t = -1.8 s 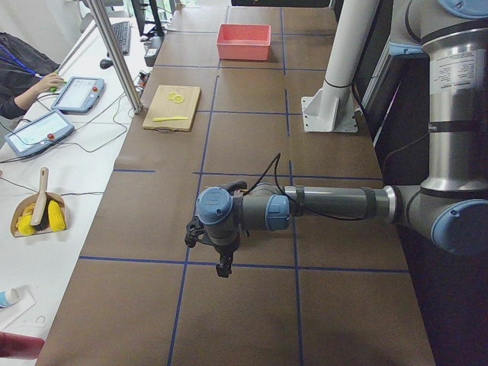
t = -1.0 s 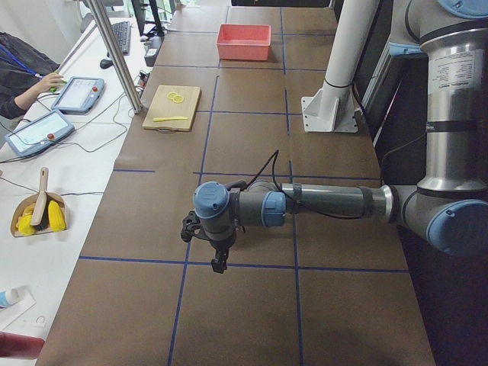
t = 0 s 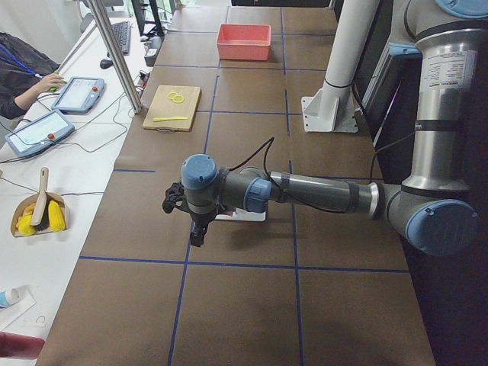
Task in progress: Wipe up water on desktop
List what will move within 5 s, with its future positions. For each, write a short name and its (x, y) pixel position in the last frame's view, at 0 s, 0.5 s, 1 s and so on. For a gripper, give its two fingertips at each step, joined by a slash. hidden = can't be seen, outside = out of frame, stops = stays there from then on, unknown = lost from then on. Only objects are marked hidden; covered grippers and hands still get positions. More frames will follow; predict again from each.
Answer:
grey and pink cloth: (230, 199) (229, 199) (228, 199) (227, 200) (224, 199) (222, 192) (220, 177) (217, 148) (225, 119) (232, 91) hidden
robot's left gripper: (201, 242)/(211, 217) (210, 211)/(213, 188) (221, 203)/(222, 182) (223, 201)/(223, 187) (223, 194)/(223, 192) (222, 188)/(222, 186) (217, 170)/(217, 169) (210, 139)/(209, 137) (213, 103)/(212, 102) (226, 84)/(225, 83) (234, 78)/(233, 77)
robot's right gripper: (258, 6)/(257, 1) (258, 6)/(257, 1) (258, 6)/(257, 1) (258, 6)/(257, 1) (258, 6)/(257, 1) (257, 7)/(256, 1) (253, 9)/(249, 3) (242, 23)/(233, 18) (240, 41)/(227, 39) (244, 59)/(229, 58) (249, 67)/(233, 65)

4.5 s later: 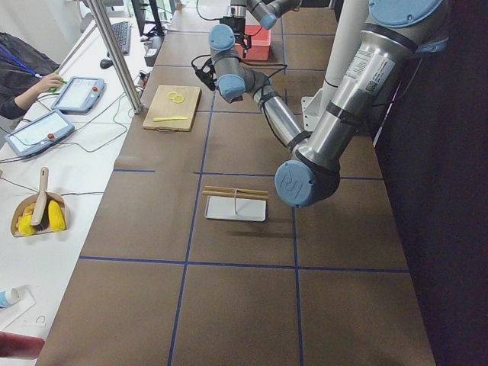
grey and pink cloth: (232, 91) hidden hidden hidden hidden hidden (239, 75) stops
robot's left gripper: (225, 85)/(224, 84) (234, 78)/(233, 77) (238, 73)/(237, 72) (239, 69)/(238, 69) (239, 70)/(238, 69) (242, 78)/(229, 64) (237, 103)/(228, 85) (224, 148)/(224, 129) (211, 199)/(220, 179) (212, 249)/(222, 225) (217, 260)/(227, 234)
robot's right gripper: (244, 59)/(229, 57) (249, 66)/(233, 64) (253, 72)/(236, 69) (254, 74)/(239, 72) (248, 73)/(247, 73) (247, 73)/(247, 73) (243, 74)/(242, 74) (239, 67)/(238, 67) (241, 61)/(241, 61) (241, 61)/(241, 61) (248, 63)/(248, 63)

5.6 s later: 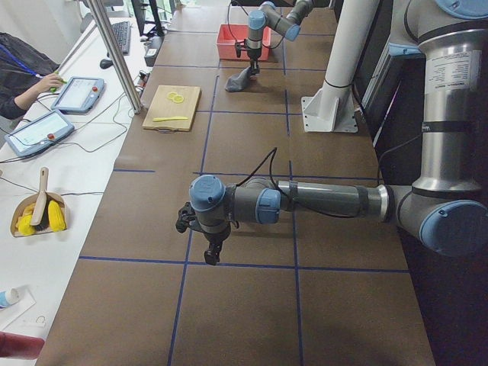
grey and pink cloth: (240, 80) (244, 85) (248, 90) (251, 95) (254, 87) (257, 79) (253, 90) (249, 102) (247, 109) (248, 91) (250, 73)
robot's right gripper: (254, 74)/(254, 74) (257, 99)/(257, 98) (261, 107)/(261, 107) (264, 89)/(264, 88) (265, 69)/(265, 69) (262, 68)/(262, 68) (255, 93)/(255, 93) (254, 109)/(254, 109) (255, 102)/(255, 101) (257, 76)/(257, 76) (257, 58)/(257, 58)

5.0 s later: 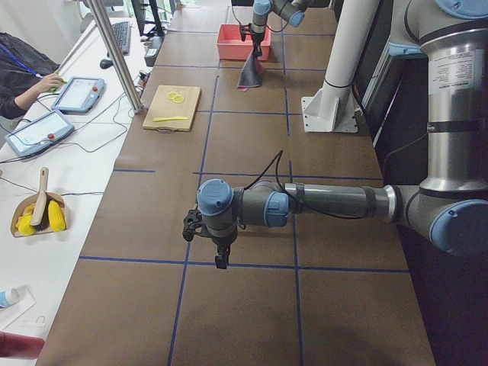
grey and pink cloth: (250, 72) (245, 56) (240, 39) (243, 29) (245, 24) (244, 28) (243, 32) (243, 36) (243, 37) stops
robot's right gripper: (257, 58)/(256, 58) (252, 44)/(252, 44) (245, 25)/(246, 25) (249, 10)/(249, 10) (251, 3)/(251, 3) (248, 4)/(248, 4) (246, 7)/(246, 7) (247, 9)/(246, 5) (251, 10)/(249, 3) (256, 2)/outside outside

